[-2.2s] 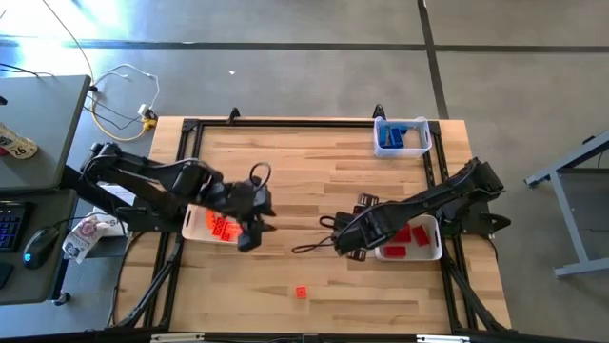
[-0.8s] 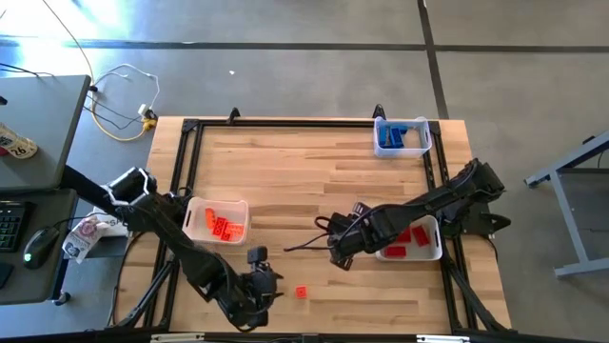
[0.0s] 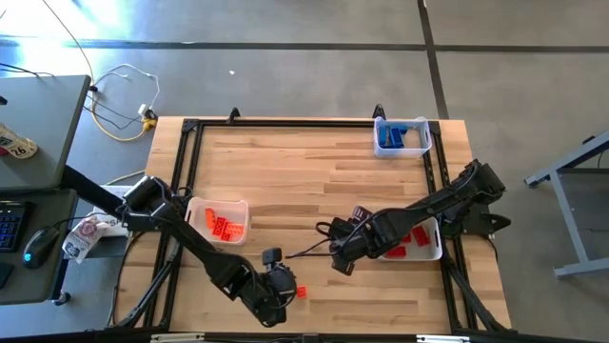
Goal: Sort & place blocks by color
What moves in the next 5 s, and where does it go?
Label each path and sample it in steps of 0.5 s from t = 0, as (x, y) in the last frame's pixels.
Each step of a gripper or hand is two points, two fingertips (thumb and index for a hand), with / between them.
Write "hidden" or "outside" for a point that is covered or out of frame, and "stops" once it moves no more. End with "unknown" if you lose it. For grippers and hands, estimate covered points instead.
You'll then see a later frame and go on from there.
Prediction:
robot's left gripper: (296, 279)/(297, 293) (299, 280)/(301, 298) (301, 281)/(303, 298) (302, 280)/(303, 294) (298, 278)/(298, 285) (277, 239)/(278, 246) (236, 208)/(239, 214) (222, 212)/(225, 219) (220, 212)/(224, 220) (219, 207)/(225, 219) (233, 213)/(237, 226)
robot's right gripper: (337, 247)/(342, 235) (337, 247)/(342, 235) (337, 247)/(342, 235) (337, 247)/(342, 235) (337, 246)/(342, 234) (338, 246)/(342, 233) (336, 241)/(340, 228) (331, 234)/(336, 222) (332, 232)/(337, 220) (334, 231)/(338, 219) (348, 222)/(351, 210)

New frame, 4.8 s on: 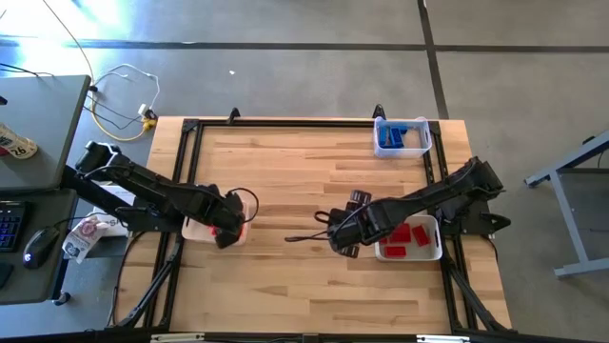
human hand: outside outside outside outside outside outside outside outside outside (189, 11)/(196, 13) (156, 21)/(164, 24)
robot's left gripper: (223, 212)/(229, 225) (252, 218)/(253, 232) (268, 207)/(266, 223) (271, 209)/(268, 223) (259, 200)/(256, 214) (246, 198)/(243, 213) (241, 200)/(238, 214) stops
robot's right gripper: (341, 227)/(345, 215) (355, 216)/(359, 204) (367, 206)/(372, 195) (372, 205)/(376, 195) (376, 207)/(376, 196) (378, 209)/(378, 198) (383, 212)/(381, 201) stops

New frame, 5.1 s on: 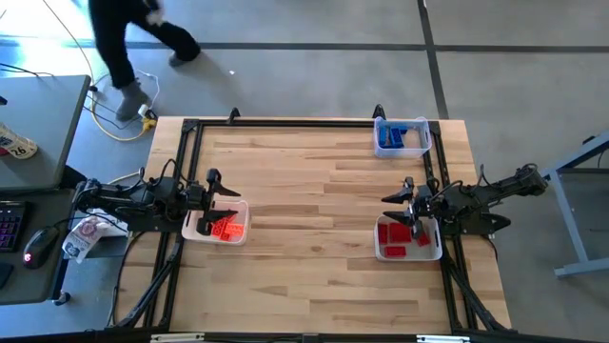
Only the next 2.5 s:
human hand: (149, 23)/(158, 26) (102, 104)/(115, 100) (54, 184)/(73, 173) (16, 249)/(39, 232) stops

